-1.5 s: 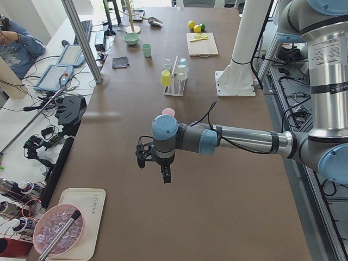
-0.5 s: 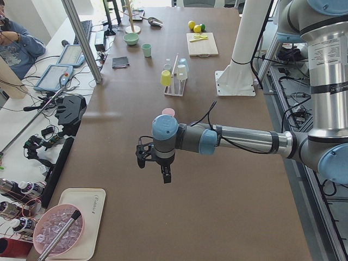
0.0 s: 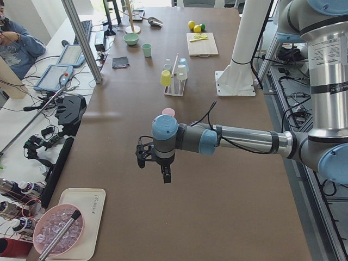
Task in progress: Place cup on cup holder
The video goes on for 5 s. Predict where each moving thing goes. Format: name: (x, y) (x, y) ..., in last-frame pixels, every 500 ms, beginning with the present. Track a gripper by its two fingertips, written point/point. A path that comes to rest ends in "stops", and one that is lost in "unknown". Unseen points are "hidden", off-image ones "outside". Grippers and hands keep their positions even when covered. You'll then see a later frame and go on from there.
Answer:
robot's left gripper: (166, 180)/(163, 161) (166, 180)/(163, 161) (166, 180)/(163, 161) (166, 180)/(163, 161) (165, 179)/(163, 161) (155, 170)/(155, 152) (144, 151)/(147, 136) (146, 141)/(150, 130) (150, 132)/(153, 123) (158, 125)/(160, 116) (159, 122)/(165, 112)
robot's right gripper: (175, 5)/(175, 0) (175, 5)/(175, 0) (176, 5)/(176, 0) (176, 5)/(176, 1) (176, 5)/(176, 1) (176, 5)/(176, 1) (175, 5)/(175, 1) (170, 9)/(169, 5) (164, 17)/(163, 12) (160, 24)/(158, 19) (151, 28)/(149, 24)

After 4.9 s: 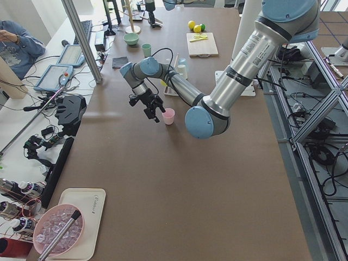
pink cup: (169, 116) (169, 116) (169, 116) (169, 116) (169, 117) (169, 117) (168, 117) (166, 113) (171, 110) (174, 97) (177, 82)
robot's left gripper: (159, 122)/(164, 113) (158, 118)/(165, 109) (160, 116)/(166, 106) (161, 117)/(168, 107) (164, 120)/(170, 110) (167, 123)/(174, 114) (169, 124)/(174, 116) (162, 120)/(168, 113) (166, 115)/(173, 109) (169, 108)/(178, 102) (174, 95)/(183, 89)
robot's right gripper: (153, 27)/(151, 23) (142, 34)/(141, 28) (136, 42)/(135, 36) (134, 46)/(133, 39) (139, 51)/(137, 45) (141, 52)/(139, 46) (144, 54)/(142, 47) (146, 55)/(144, 48) (147, 54)/(144, 48) stops

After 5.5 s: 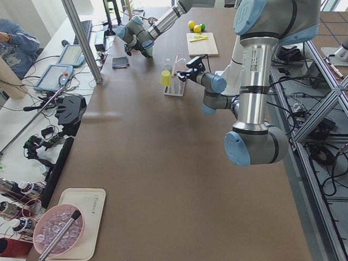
pink cup: (181, 67) (182, 65) (181, 64) (178, 64) (178, 65) (177, 66) (178, 68) (181, 77) (182, 80) stops
green cup: (148, 51) (148, 51) (148, 50) (148, 49) (144, 45) (138, 39) (131, 32) (128, 25) (126, 24) (131, 29) (141, 37)
robot's left gripper: (177, 72)/(185, 67) (178, 68)/(185, 62) (177, 69)/(183, 63) (174, 69)/(180, 63) (174, 70)/(180, 64) (173, 72)/(180, 66) (174, 73)/(180, 67) (174, 75)/(182, 67) (172, 72)/(181, 64) (163, 77)/(173, 70) (149, 110)/(156, 98)
robot's right gripper: (149, 56)/(146, 50) (150, 55)/(146, 48) (151, 53)/(146, 47) (151, 52)/(147, 48) (147, 47)/(143, 43) (140, 43)/(136, 39) (133, 34)/(129, 31) (131, 26)/(126, 24) (127, 26)/(122, 24) (129, 29)/(124, 28) (143, 38)/(136, 39)

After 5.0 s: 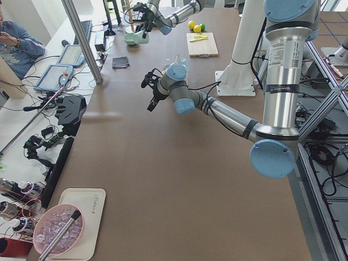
green cup: (141, 38) (150, 44) (159, 50) (164, 54) (165, 55) (166, 55) (166, 55) (166, 55) (167, 55) (167, 56) (168, 61)
robot's left gripper: (148, 110)/(155, 98) (145, 149)/(146, 134) (144, 168)/(145, 151) (147, 177)/(148, 159) (151, 188)/(154, 168) (157, 192)/(159, 173) (163, 189)/(165, 170) stops
robot's right gripper: (143, 38)/(136, 39) (158, 45)/(150, 46) (165, 54)/(157, 53) (165, 54)/(158, 53) (167, 56)/(160, 56) (168, 56)/(161, 56) (168, 56)/(161, 56) (169, 55)/(161, 55) (169, 55)/(161, 55) stops

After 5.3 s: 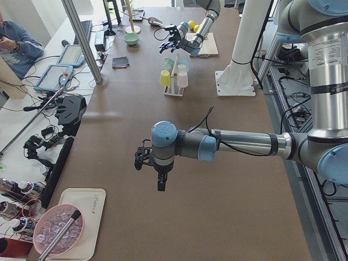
robot's right gripper: (170, 51)/(160, 52) (162, 46)/(152, 46) (149, 44)/(141, 42) (149, 42)/(143, 38) (158, 33)/(154, 27) (164, 18)/(163, 11) (174, 9)/(172, 3) (178, 3)/outside (176, 4)/(175, 0) stops

